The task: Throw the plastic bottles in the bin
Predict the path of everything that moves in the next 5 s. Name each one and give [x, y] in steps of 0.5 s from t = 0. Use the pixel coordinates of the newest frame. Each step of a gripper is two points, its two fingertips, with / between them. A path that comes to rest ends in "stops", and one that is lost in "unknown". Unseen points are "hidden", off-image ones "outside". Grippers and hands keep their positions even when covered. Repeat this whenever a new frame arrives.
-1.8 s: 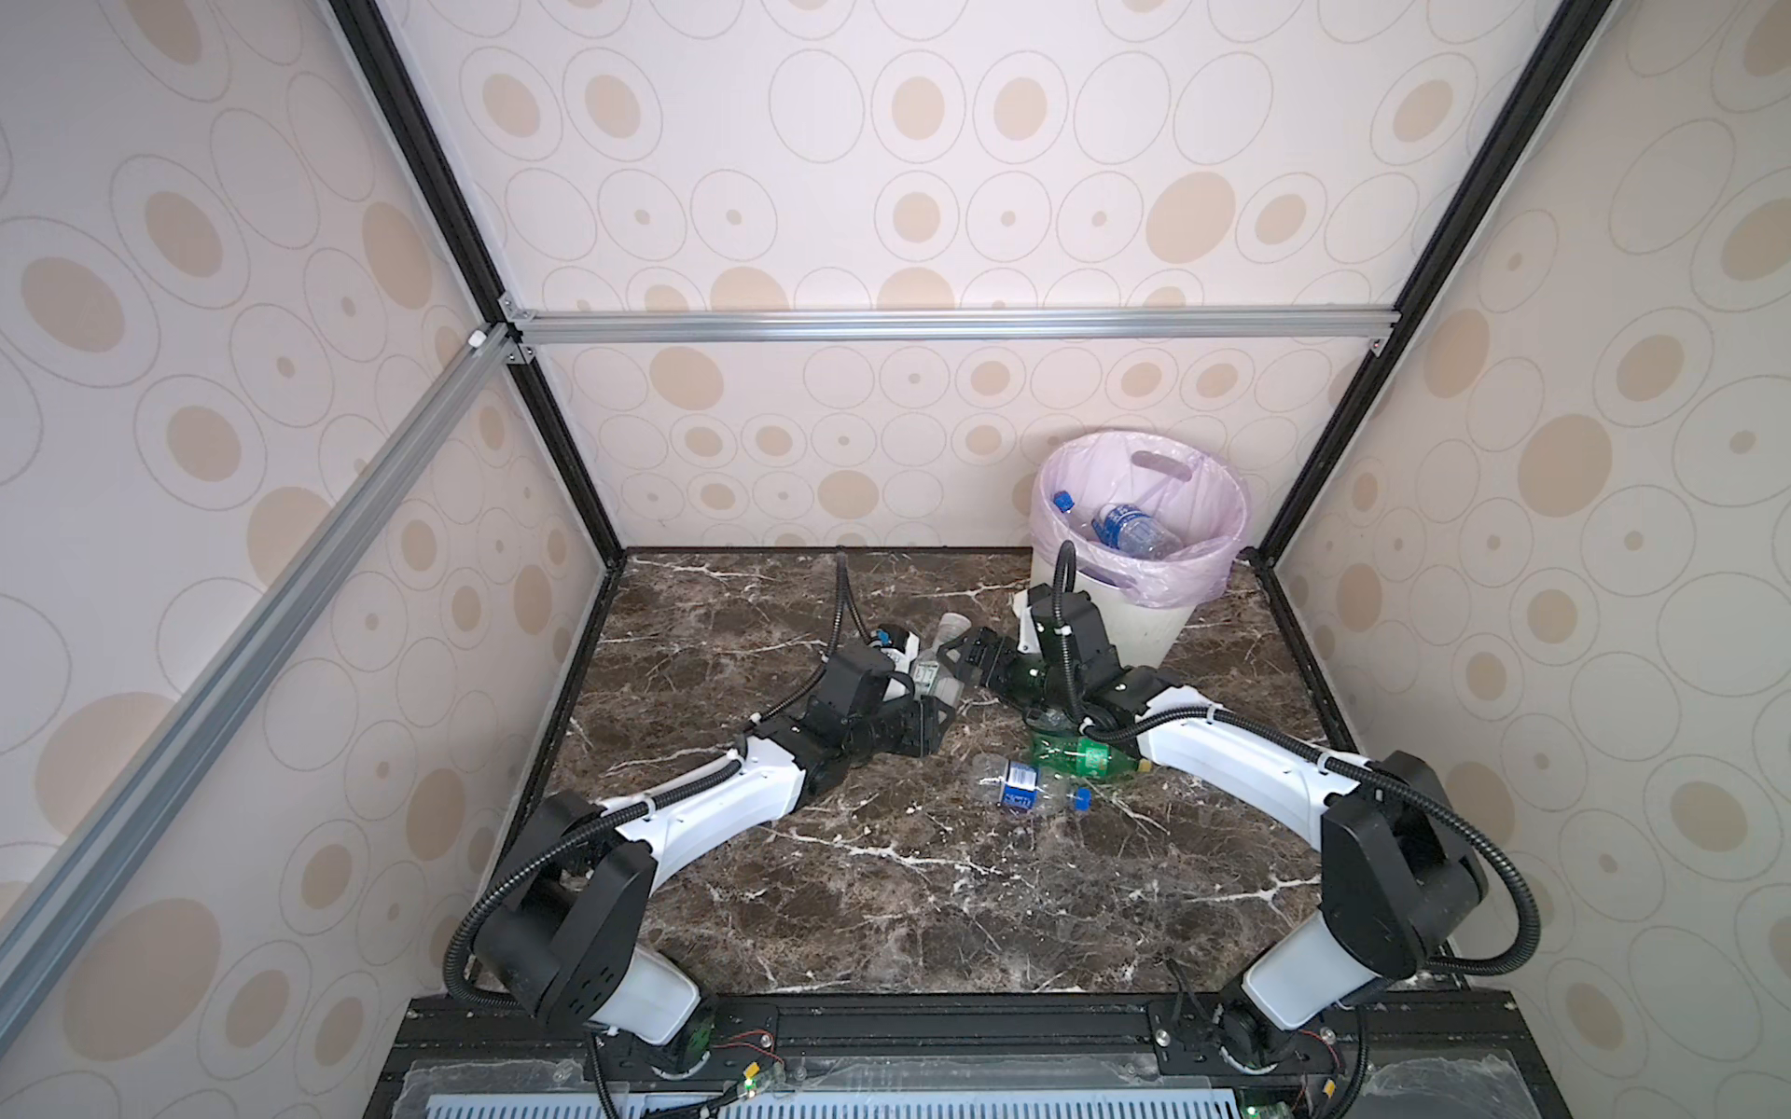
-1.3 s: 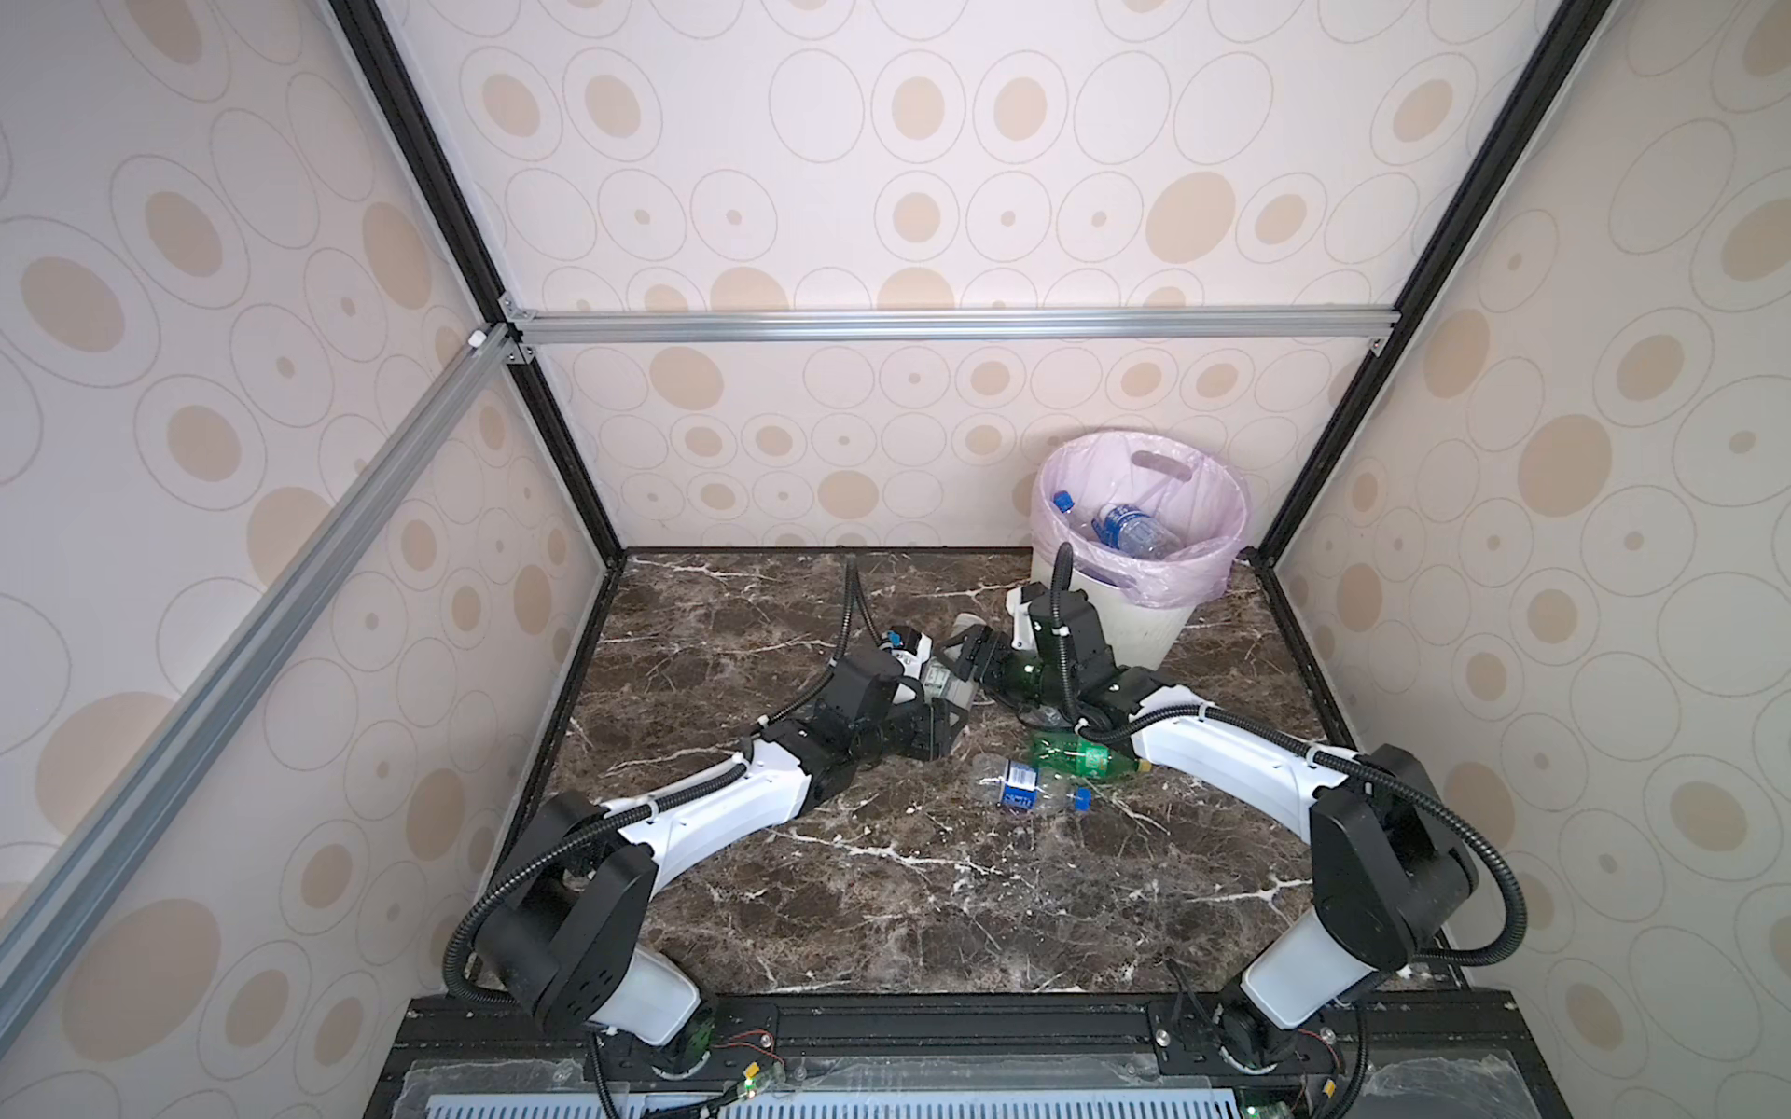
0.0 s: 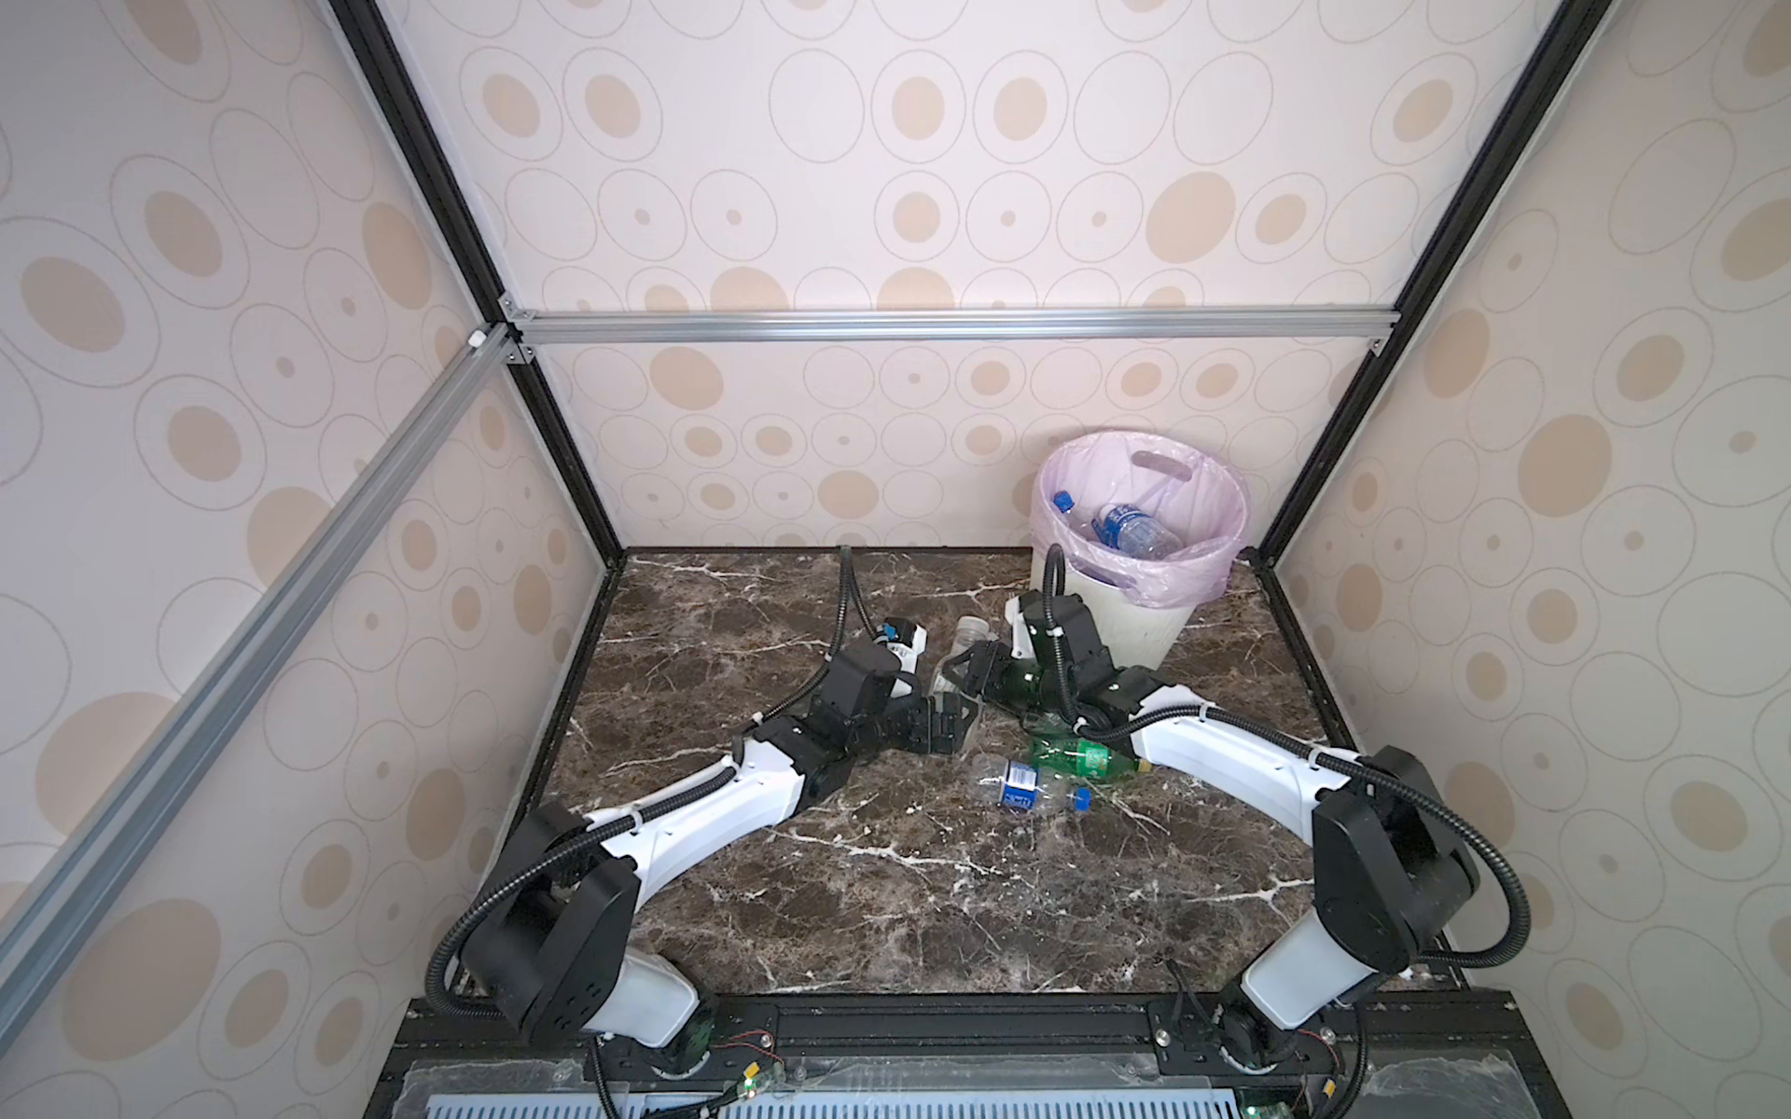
clear bottle with white label: [957, 671] [988, 601] [1048, 560] [1093, 541] [1119, 528] stops
left gripper: [977, 708]/[963, 750] [979, 702]/[963, 744] [1017, 662]/[996, 713] [1053, 633]/[1024, 689] [1070, 617]/[1037, 676] [1058, 620]/[1026, 679] [1033, 699]/[1009, 740] [1016, 763]/[990, 801] [1032, 790]/[998, 825] [1043, 812]/[1003, 845] [1039, 822]/[1000, 851]
right gripper: [957, 652]/[946, 677] [982, 582]/[977, 610] [1046, 517]/[1034, 551] [1094, 470]/[1073, 509] [1128, 452]/[1104, 494] [1142, 479]/[1121, 521] [1131, 571]/[1123, 615] [1123, 679]/[1113, 721] [1119, 728]/[1107, 770] stops

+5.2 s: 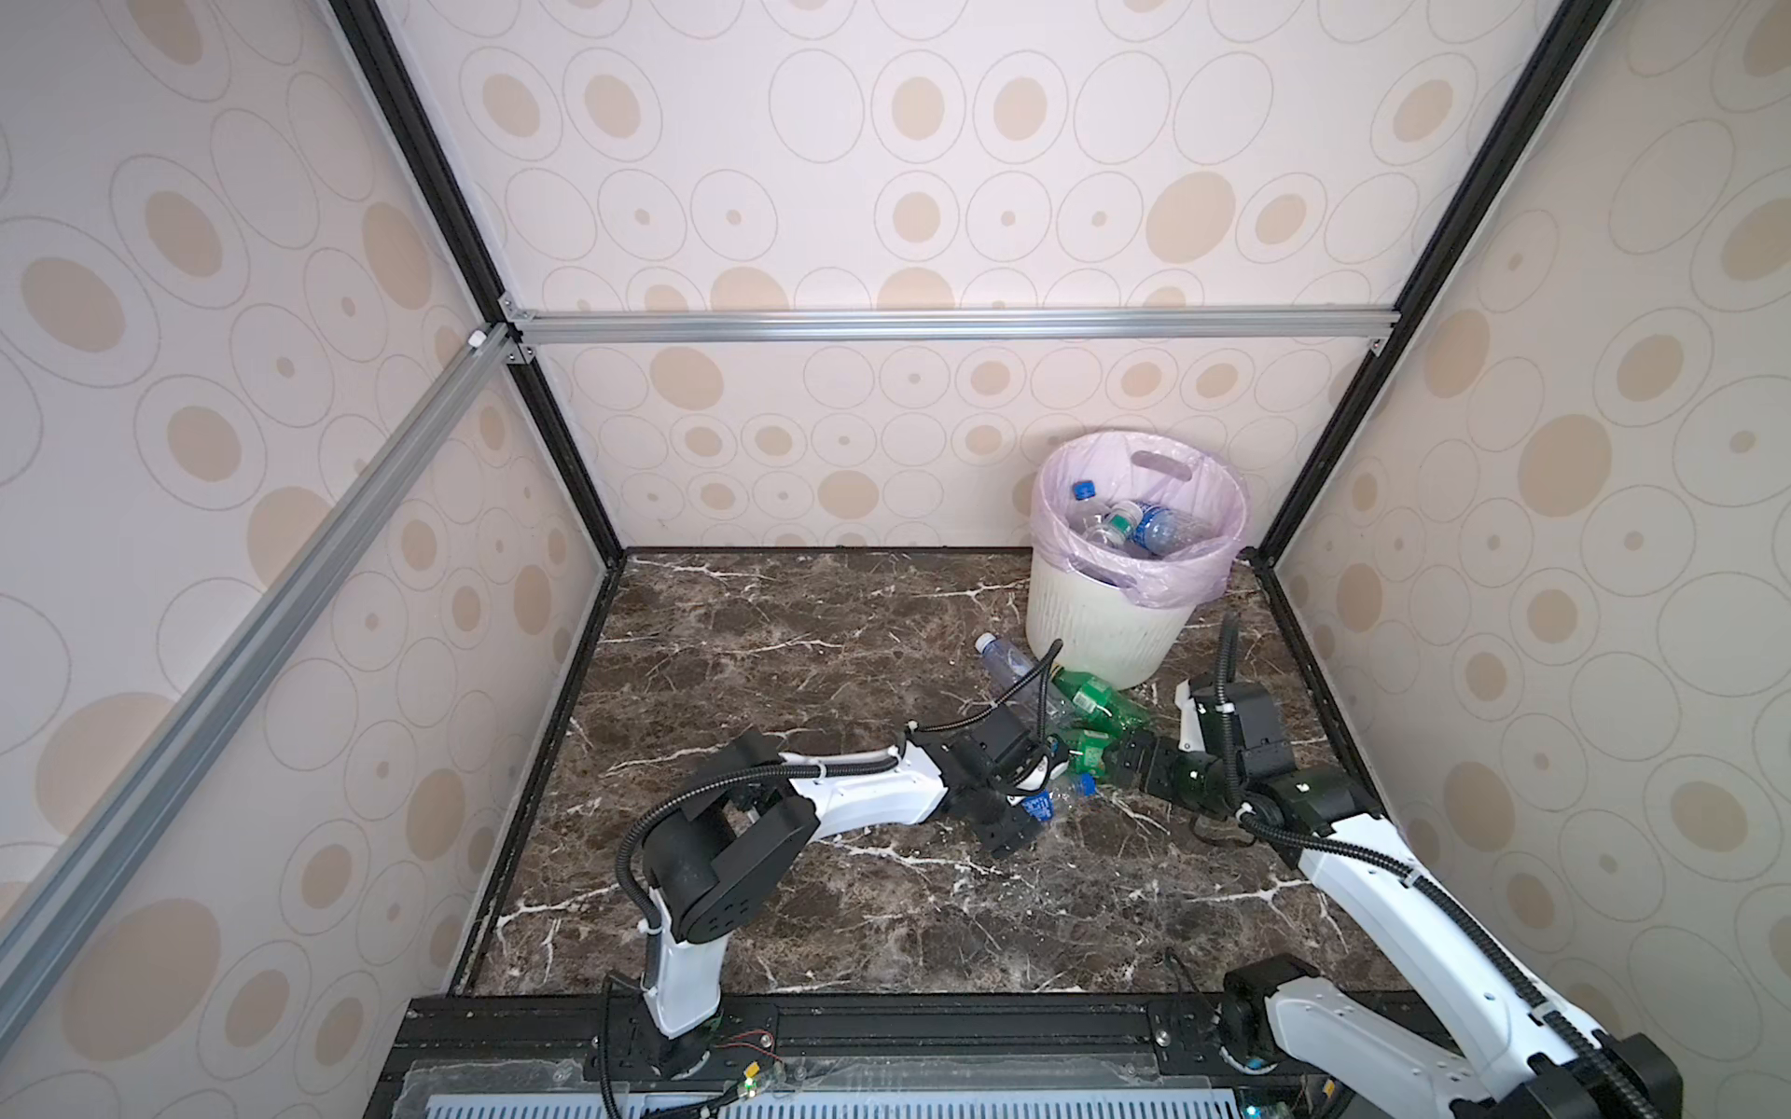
clear bottle with blue label and cap: [1041, 808] [1036, 804] [1032, 799] [1020, 797] [995, 767] [991, 734] [1000, 725] [1003, 718] [1006, 713] [1011, 704] [1032, 643]
left gripper: [1038, 825]/[999, 853] [1030, 818]/[993, 846] [1022, 811]/[987, 839] [1009, 805]/[977, 835] [982, 771]/[959, 805] [973, 740]/[958, 776] [985, 733]/[969, 769] [994, 728]/[975, 764] [995, 723]/[977, 761] [997, 720]/[977, 765] [999, 693]/[977, 739]
right gripper: [1119, 736]/[1105, 775] [1116, 736]/[1102, 775] [1112, 736]/[1098, 775] [1106, 734]/[1092, 775] [1099, 728]/[1085, 770] [1079, 704]/[1066, 745] [1046, 674]/[1033, 712] [1026, 660]/[1012, 694] [1021, 661]/[1009, 691] [1020, 652]/[1008, 680] [1036, 597]/[1027, 625]

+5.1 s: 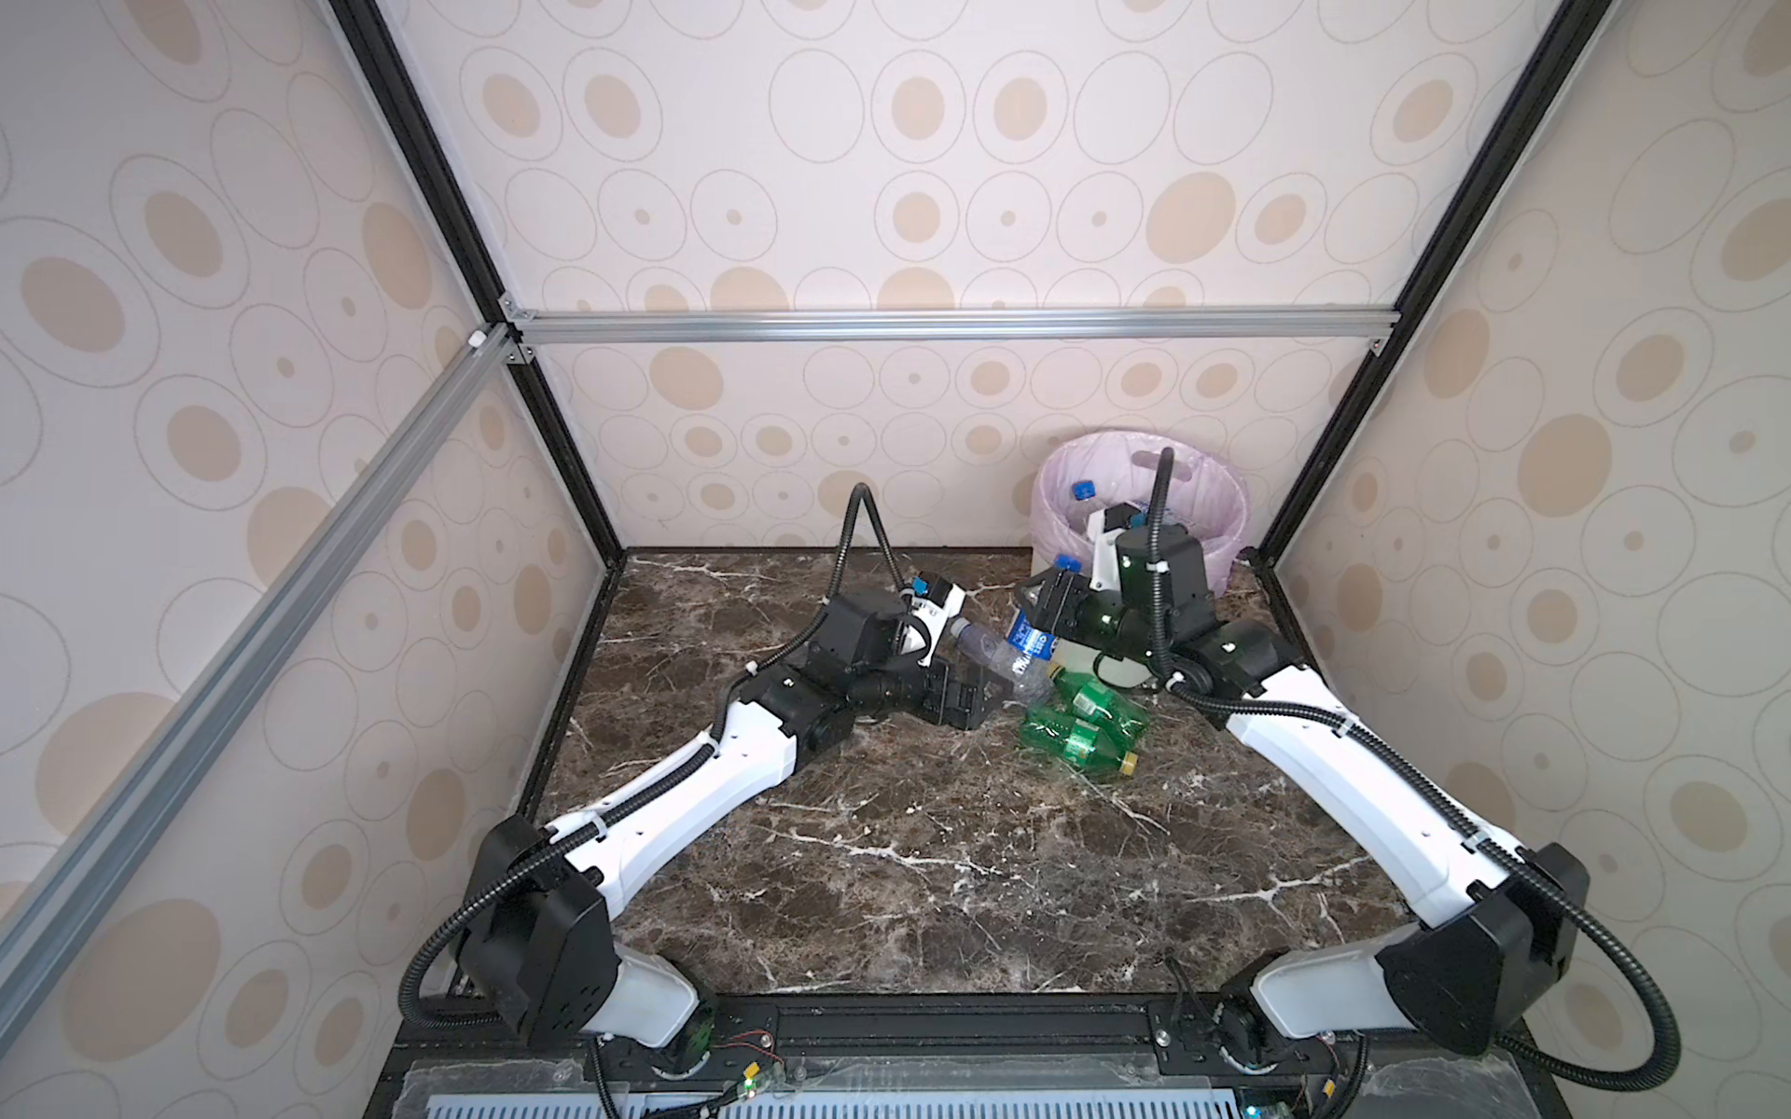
clear bottle with blue label and cap: [1038, 627] [1136, 501] [1154, 468] [1147, 523] stops
left gripper: [999, 685]/[977, 730] [1122, 635]/[1077, 688] [1126, 616]/[1081, 671] [1111, 627]/[1066, 680] [1097, 646]/[1055, 699] [1066, 666]/[1033, 719] [1022, 682]/[1002, 728] [995, 708]/[976, 753] [991, 709]/[971, 754] [984, 709]/[965, 753] [975, 712]/[957, 753]
right gripper: [1041, 582]/[1033, 610] [1133, 445]/[1125, 478] [1156, 408]/[1144, 440] [1142, 431]/[1119, 478] [1195, 392]/[1173, 445] [1178, 476]/[1161, 523] [1111, 627]/[1098, 672] [1084, 698]/[1075, 742] [1071, 708]/[1063, 753] [1056, 704]/[1047, 750] [1040, 700]/[1030, 747]

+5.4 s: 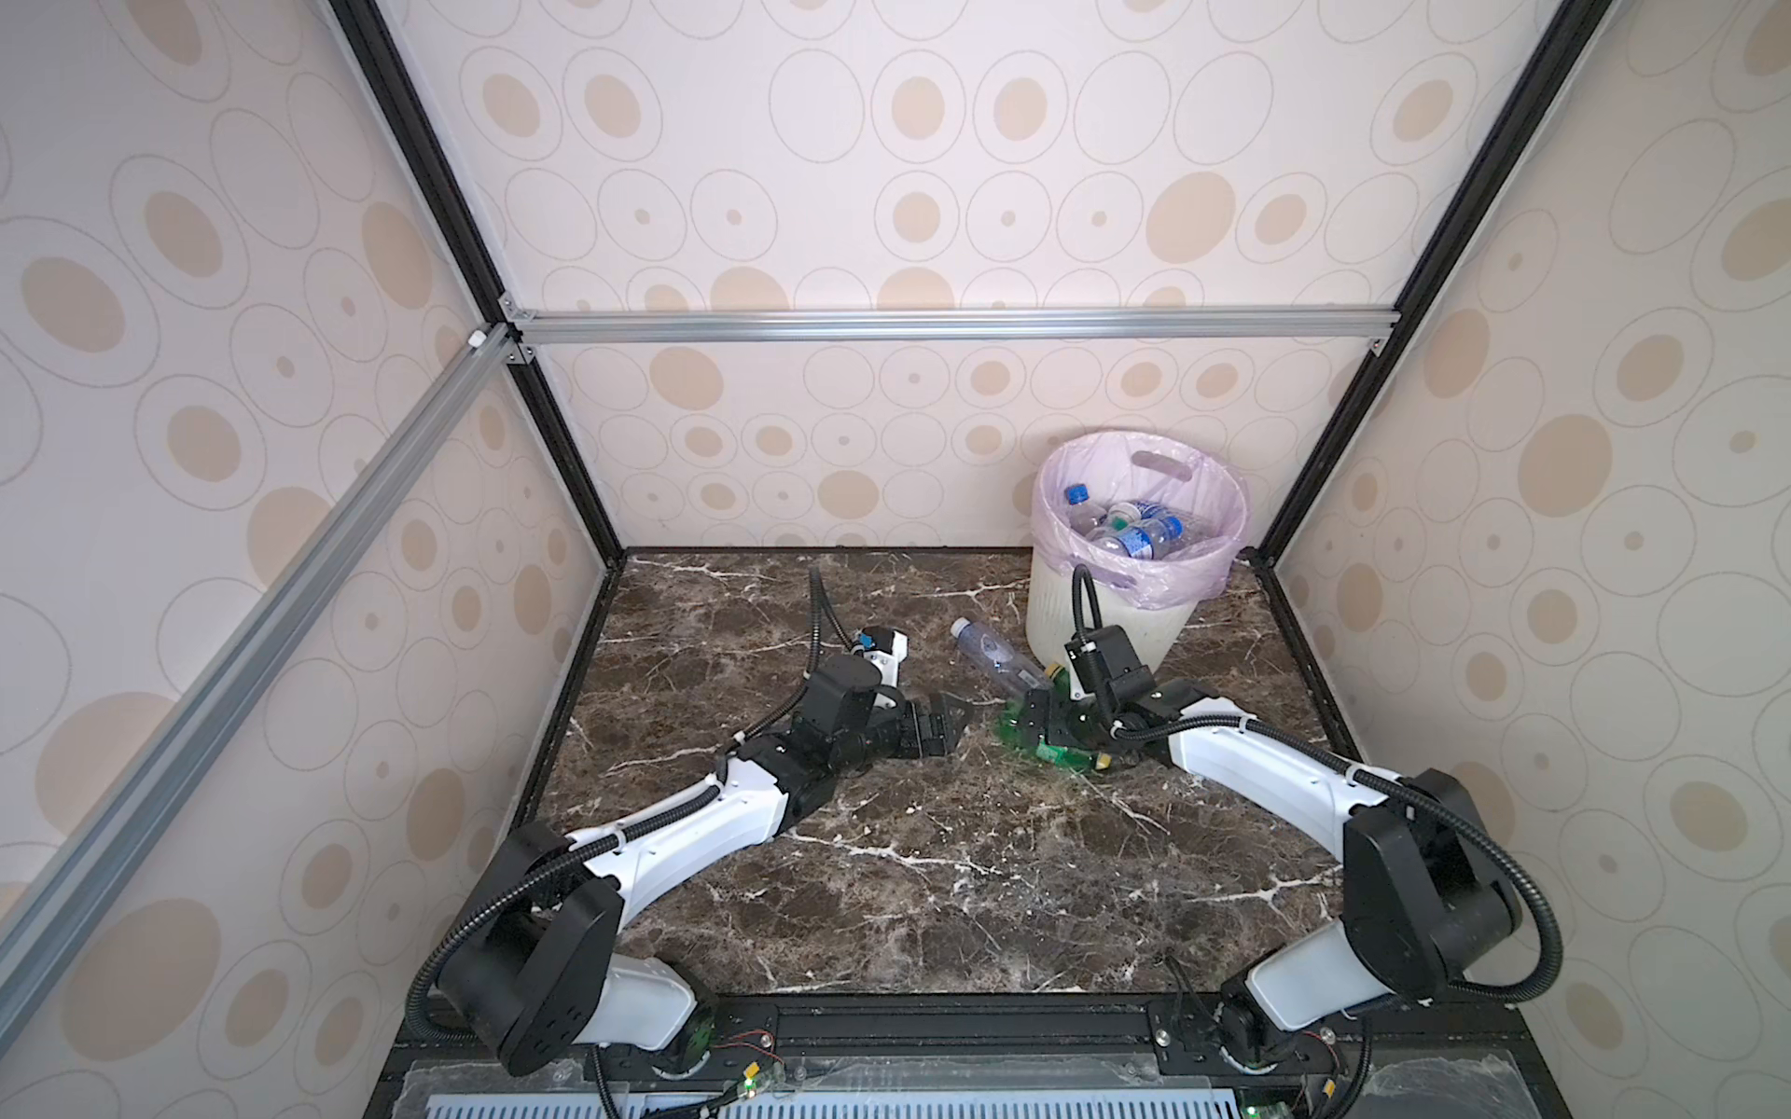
green bottle with yellow cap: [1049, 741] [1030, 738] [1012, 738] [994, 741] [974, 741] [958, 743] [954, 744] [953, 744] [949, 744] [949, 751] [966, 748]
left gripper: [968, 713]/[951, 753] [956, 706]/[941, 749] [942, 697]/[929, 742] [932, 690]/[921, 737] [932, 696]/[921, 742] [939, 704]/[928, 747] [958, 718]/[948, 758] [972, 731]/[964, 772] [970, 738]/[964, 778] [966, 748]/[958, 785] [979, 750]/[969, 788]
right gripper: [1027, 697]/[1016, 744] [1009, 709]/[1000, 756] [997, 716]/[988, 764] [991, 716]/[983, 763] [986, 714]/[977, 762] [1012, 708]/[1002, 754] [1044, 706]/[1033, 752] [1047, 708]/[1035, 755] [1044, 708]/[1033, 755] [1039, 703]/[1028, 748] [1035, 692]/[1026, 734]

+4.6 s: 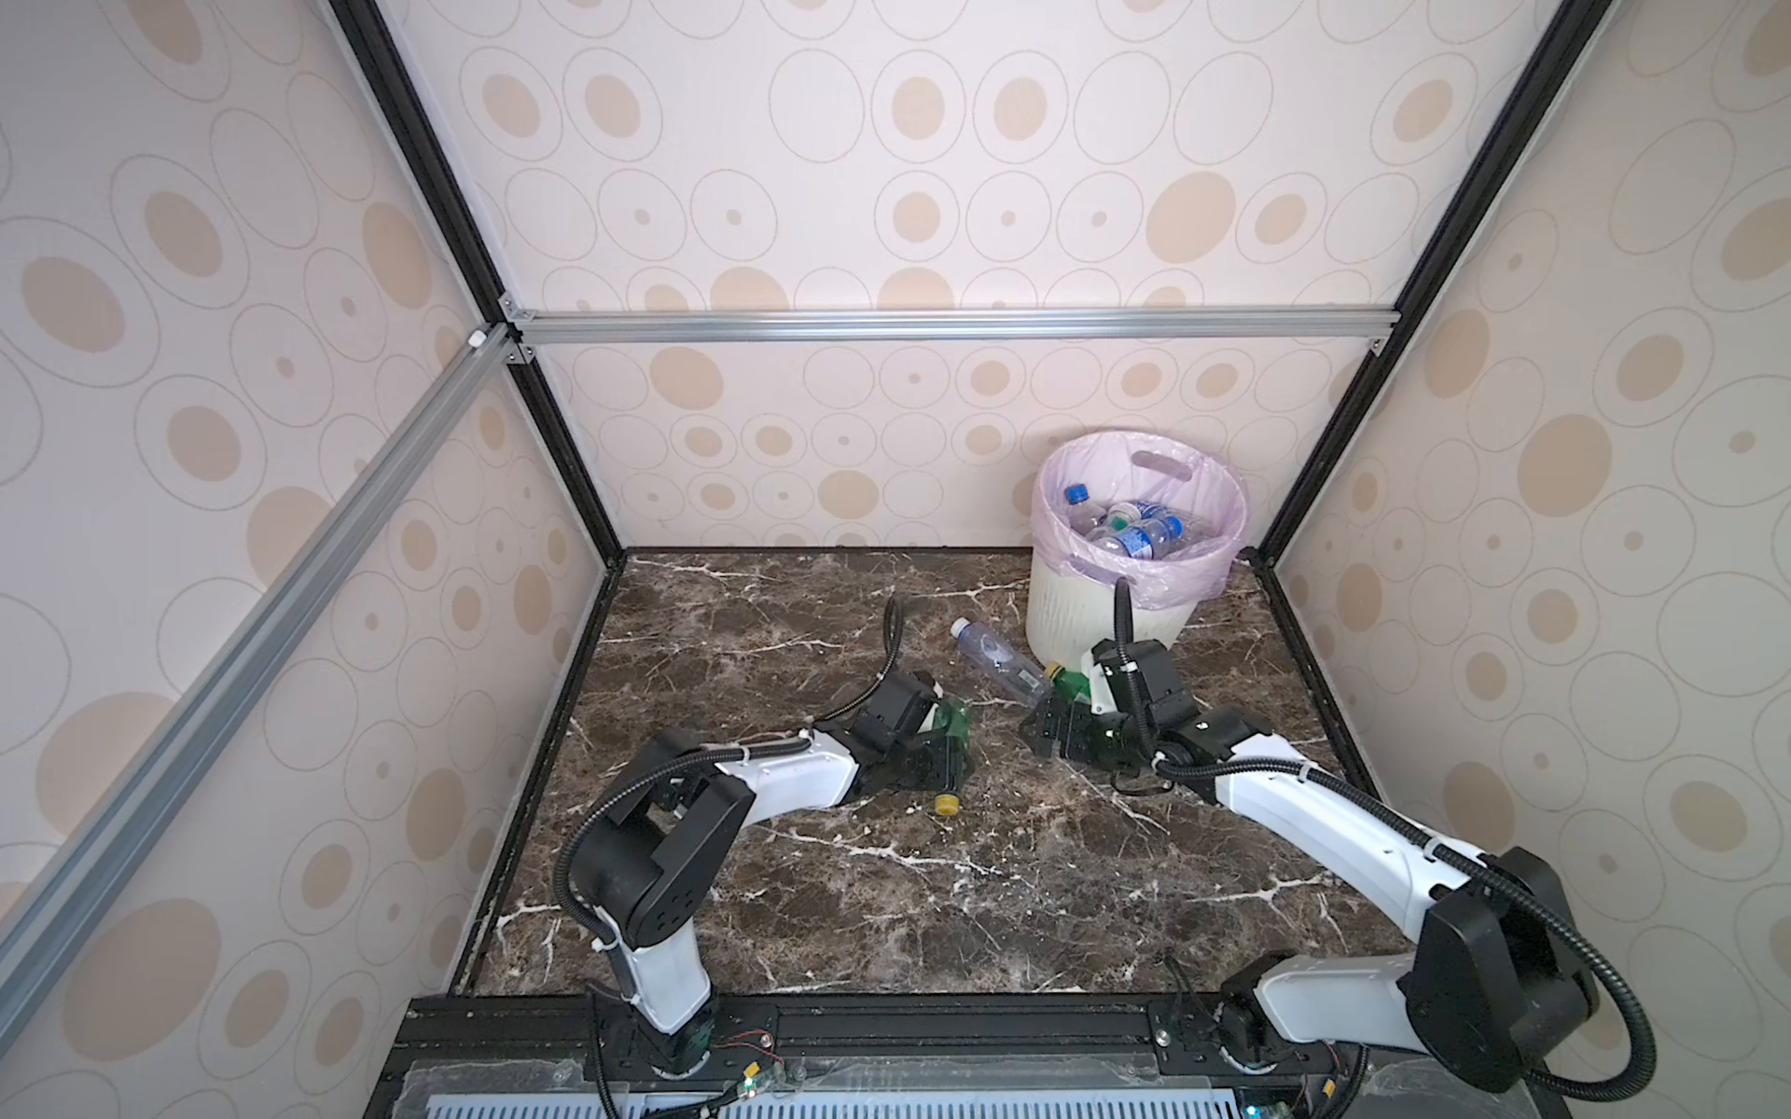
green bottle with yellow cap: [949, 753] [969, 747] [987, 744] [996, 744] [997, 744] [1001, 742] [1010, 737] [1044, 656] [1126, 526] [1156, 482] [1156, 490]
left gripper: [966, 750]/[957, 786] [981, 750]/[971, 788] [994, 751]/[982, 791] [1002, 753]/[988, 794] [1002, 752]/[988, 794] [1004, 750]/[990, 794] [1009, 748]/[993, 797] [1010, 720]/[993, 769] [1076, 623]/[1039, 688] [1106, 619]/[1063, 686] [1104, 635]/[1063, 698]
right gripper: [1038, 702]/[1027, 747] [1035, 690]/[1025, 732] [1030, 681]/[1021, 720] [1023, 677]/[1012, 716] [1017, 678]/[1009, 716] [1005, 684]/[997, 714] [1006, 681]/[998, 709] [1036, 600]/[1028, 630] [1116, 469]/[1108, 503] [1158, 401]/[1146, 435] [1190, 385]/[1172, 433]

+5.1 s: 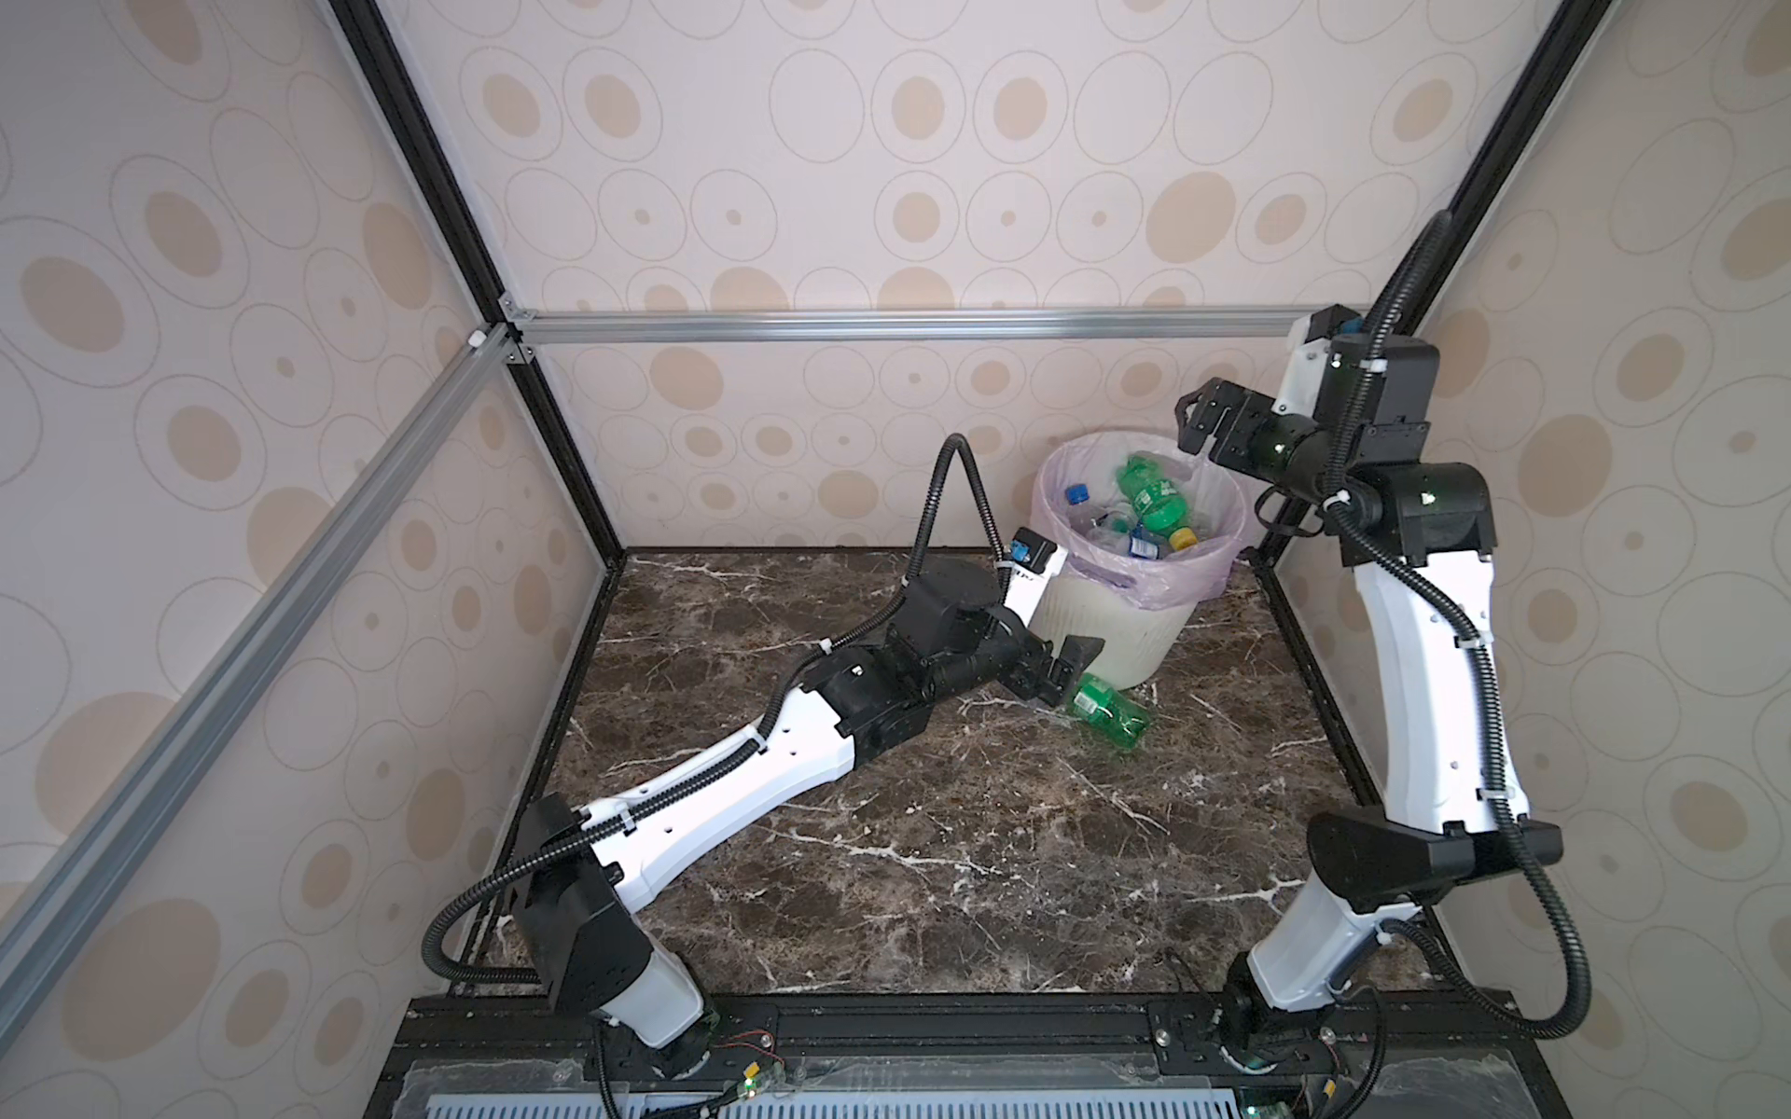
clear bottle with white cap: hidden hidden hidden [1002, 660] [999, 659] [988, 656] [969, 650] [966, 646] [977, 646] [977, 656] [977, 666]
left gripper: [1100, 641]/[1061, 702] [1091, 652]/[1058, 711] [1030, 647]/[1012, 698] [968, 642]/[967, 685] [920, 642]/[930, 680] [897, 645]/[911, 681] [910, 633]/[920, 667] [947, 629]/[947, 663] [991, 638]/[977, 671] [985, 657]/[970, 690] [979, 677]/[963, 708]
right gripper: [1198, 386]/[1178, 439] [1173, 445]/[1153, 495] [1110, 544]/[1099, 593] [1047, 643]/[1046, 691] [986, 667]/[996, 713] [956, 661]/[970, 706] [960, 665]/[972, 711] [989, 668]/[998, 718] [1027, 671]/[1033, 725] stops

